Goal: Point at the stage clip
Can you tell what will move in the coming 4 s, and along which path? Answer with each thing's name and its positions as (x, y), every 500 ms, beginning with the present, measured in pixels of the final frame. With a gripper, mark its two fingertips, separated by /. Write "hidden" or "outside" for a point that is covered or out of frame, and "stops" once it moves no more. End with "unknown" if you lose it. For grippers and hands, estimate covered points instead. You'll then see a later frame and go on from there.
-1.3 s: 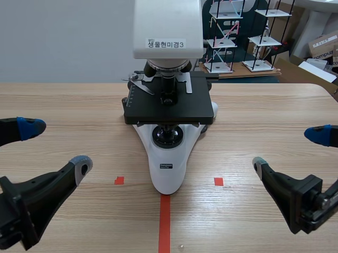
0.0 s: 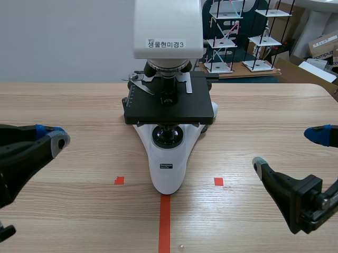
robot's left gripper: (68, 135)/(68, 135) (83, 99)/(83, 99) (102, 74)/(102, 74) (116, 73)/(116, 73) (120, 76)/(120, 76) stops

